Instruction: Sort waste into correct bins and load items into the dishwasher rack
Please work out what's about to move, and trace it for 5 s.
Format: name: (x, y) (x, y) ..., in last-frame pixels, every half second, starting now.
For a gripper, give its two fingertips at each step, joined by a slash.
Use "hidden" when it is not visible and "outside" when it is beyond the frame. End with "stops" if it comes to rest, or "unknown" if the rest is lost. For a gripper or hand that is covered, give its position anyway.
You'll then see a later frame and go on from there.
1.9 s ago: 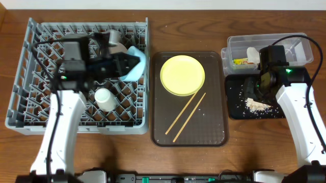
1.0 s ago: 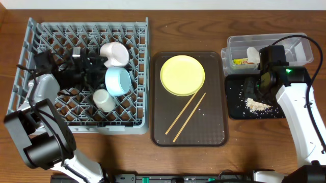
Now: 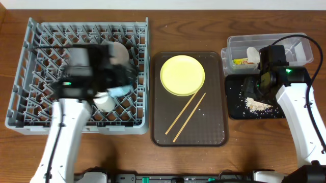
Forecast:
wooden chopstick: (182, 112) (182, 112) (182, 112) (181, 113) (174, 108) (157, 82) (141, 70) (137, 74) stops
robot's left gripper: (119, 70)/(139, 68) (165, 94)/(184, 103) (170, 103)/(186, 112) (178, 110)/(185, 114) (177, 119)/(178, 119) (170, 94)/(170, 94) (138, 71)/(139, 71) (136, 67)/(149, 69) (185, 98)/(196, 105) (188, 111)/(199, 119) (193, 118)/(194, 118)

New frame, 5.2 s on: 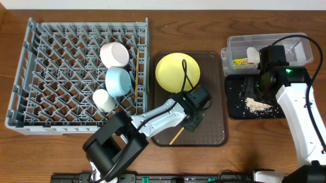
wooden chopstick: (188, 122) (168, 81) (142, 69) (137, 76) stops
yellow plate: (178, 73) (178, 73) (178, 73) (178, 73) (178, 73) (178, 73) (163, 70) (145, 56) (135, 55) (140, 51) (139, 60)
robot's left gripper: (191, 120)/(192, 120) (176, 82)/(177, 82) (135, 63)/(141, 64) (146, 61)/(162, 65) (184, 78)/(196, 88) (187, 88)/(191, 92) (201, 87)/(202, 87) (160, 50)/(161, 50) (142, 49)/(142, 49) (140, 39)/(140, 39) (136, 48)/(139, 46)

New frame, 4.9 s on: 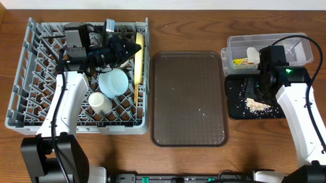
yellow plate: (139, 58) (142, 65) stops
robot's left gripper: (138, 45)/(138, 45) (123, 60)/(136, 54) (94, 92)/(116, 86) (86, 111)/(110, 105) (76, 119)/(103, 114) stops
robot's right gripper: (245, 94)/(264, 99) (243, 89)/(265, 96) (224, 74)/(247, 74) (228, 88)/(254, 88) (237, 100)/(266, 99) (238, 100)/(266, 100) (240, 106)/(269, 105) (239, 105)/(268, 103) (236, 104)/(263, 102) stops

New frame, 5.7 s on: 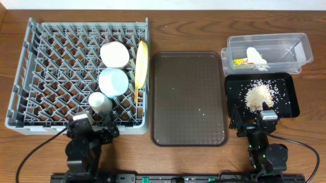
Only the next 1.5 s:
robot's left gripper: (84, 115)/(110, 110) (83, 104)/(110, 102) stops

